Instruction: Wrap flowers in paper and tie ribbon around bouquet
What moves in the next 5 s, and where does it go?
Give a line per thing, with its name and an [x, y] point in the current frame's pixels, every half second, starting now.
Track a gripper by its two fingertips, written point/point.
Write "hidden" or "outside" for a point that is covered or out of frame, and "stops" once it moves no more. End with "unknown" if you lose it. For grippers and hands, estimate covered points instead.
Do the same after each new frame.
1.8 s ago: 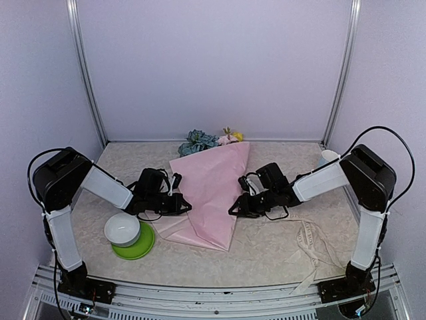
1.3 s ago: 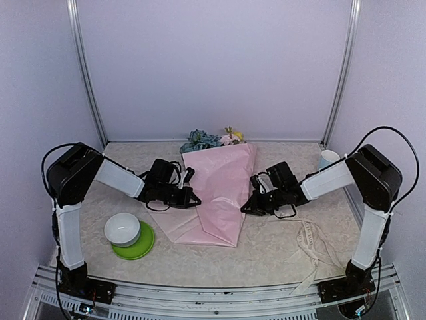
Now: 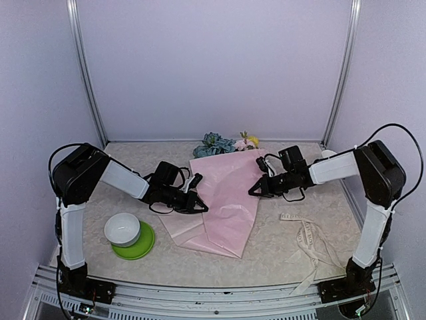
robot's left gripper: [206, 210]/[206, 210] [206, 210]/[206, 210] [206, 210]/[206, 210] [206, 210]/[206, 210] [205, 210]/[205, 210] [205, 210]/[205, 210] [205, 209]/[205, 209] [206, 202]/[209, 203] [200, 244]/[202, 245] [177, 236]/[186, 238] [164, 235]/[178, 228]
robot's right gripper: [250, 192]/[250, 192] [262, 171]/[262, 171] [269, 155]/[269, 155] [231, 208]/[231, 208] [257, 211]/[257, 211] [240, 202]/[240, 202] [221, 235]/[221, 235] stops

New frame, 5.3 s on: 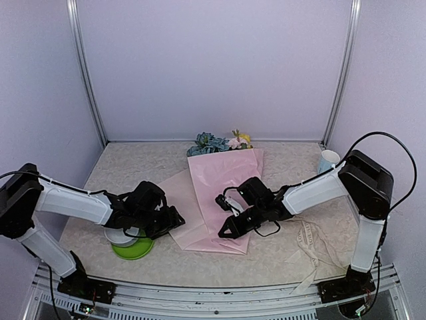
pink wrapping paper: [214, 201] [214, 201] [214, 199] [220, 197] [230, 194] [229, 194] [230, 194] [232, 193] stops
robot's left gripper: [168, 231]/[184, 221] [175, 222]/[183, 216] [179, 215]/[183, 212] [199, 199]/[199, 199] [221, 195]/[221, 195] [219, 200]/[219, 200] [225, 198]/[225, 198] [242, 193]/[242, 193] [226, 196]/[226, 196] [237, 196]/[237, 196] [235, 197]/[235, 197]
robot's right gripper: [220, 236]/[220, 236] [220, 236]/[220, 236] [220, 236]/[220, 236] [218, 237]/[218, 237] [219, 237]/[219, 237] [223, 227]/[223, 227] [249, 214]/[250, 214] [241, 220]/[241, 220] [233, 211]/[233, 211] [227, 211]/[227, 211] [234, 194]/[234, 194]

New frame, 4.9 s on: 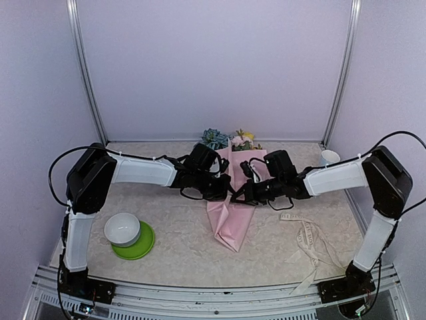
pink wrapping paper: [234, 191] [234, 192] [234, 192] [235, 192] [238, 194] [240, 195] [240, 195] [241, 198] stops
robot's left gripper: [235, 197]/[235, 197] [236, 199]/[237, 199] [236, 199]/[236, 199] [236, 200]/[237, 200] [246, 189]/[252, 190] [229, 201]/[235, 203] [236, 213]/[239, 214] [247, 234]/[247, 234] [245, 235]/[245, 235] [244, 235]/[245, 237] [256, 219]/[262, 228]
robot's right gripper: [232, 199]/[232, 199] [232, 144]/[246, 148] [224, 158]/[239, 159] [234, 161]/[234, 161] [245, 161]/[245, 161] [243, 162]/[243, 162] [244, 162]/[244, 162] [244, 172]/[252, 174] [249, 185]/[256, 187] [251, 189]/[251, 189] [253, 196]/[253, 196]

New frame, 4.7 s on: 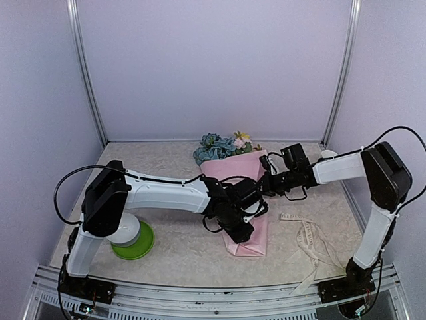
robot's left gripper: [241, 234]/[247, 241] [253, 210]/[257, 215] [242, 234]/[246, 237] [250, 242]/[256, 248] [250, 242]/[257, 251] [250, 243]/[257, 252] [265, 242]/[271, 257] [264, 245]/[271, 265] [259, 246]/[266, 264] [257, 248]/[261, 268] [257, 249]/[259, 268]
robot's right gripper: [252, 191]/[252, 191] [253, 197]/[253, 197] [252, 196]/[252, 196] [252, 196]/[252, 196] [250, 196]/[255, 198] [250, 210]/[250, 210] [252, 213]/[252, 213] [251, 213]/[251, 213] [252, 213]/[252, 213] [255, 206]/[255, 206] [259, 206]/[259, 206]

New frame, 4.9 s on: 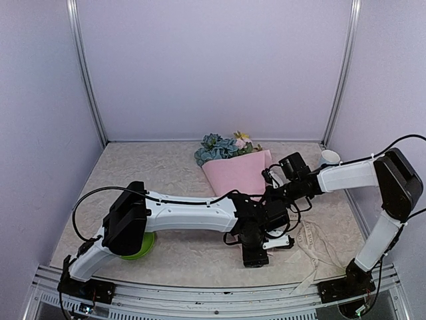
robot's left gripper: [257, 249]/[259, 268] [263, 239]/[266, 260] [243, 235]/[248, 244] [246, 241]/[251, 251] [247, 244]/[250, 254] [246, 245]/[248, 255] [242, 236]/[246, 252] [229, 219]/[235, 228] [241, 215]/[248, 225] stops
robot's right gripper: [258, 206]/[258, 206] [257, 210]/[257, 210] [256, 209]/[256, 209] [260, 202]/[267, 203] [261, 216]/[279, 220] [260, 219]/[262, 220] [259, 220]/[259, 220] [259, 222]/[259, 222] [261, 210]/[265, 212] [291, 221]/[302, 222] [301, 250]/[313, 247]

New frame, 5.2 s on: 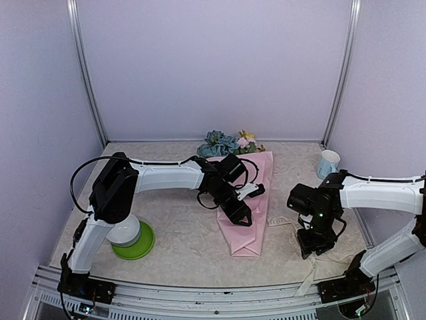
cream printed ribbon: [305, 248] [306, 249] [317, 218] [336, 163] [324, 179] [306, 208] [291, 233] stops
robot's left gripper: [243, 217]/[250, 226] [243, 217]/[250, 226] [243, 217]/[250, 226] [243, 217]/[250, 226] [243, 217]/[250, 226] [243, 217]/[250, 226] [243, 218]/[250, 226] [243, 217]/[250, 226] [242, 217]/[250, 226] [233, 186]/[243, 195] [233, 182]/[245, 192]
robot's right gripper: [303, 257]/[317, 254] [307, 267]/[319, 263] [297, 226]/[297, 226] [370, 49]/[370, 49] [270, 222]/[270, 222] [263, 215]/[275, 218] [262, 197]/[267, 201] [249, 204]/[254, 208] [250, 207]/[250, 207] [252, 203]/[252, 203] [264, 210]/[264, 210]

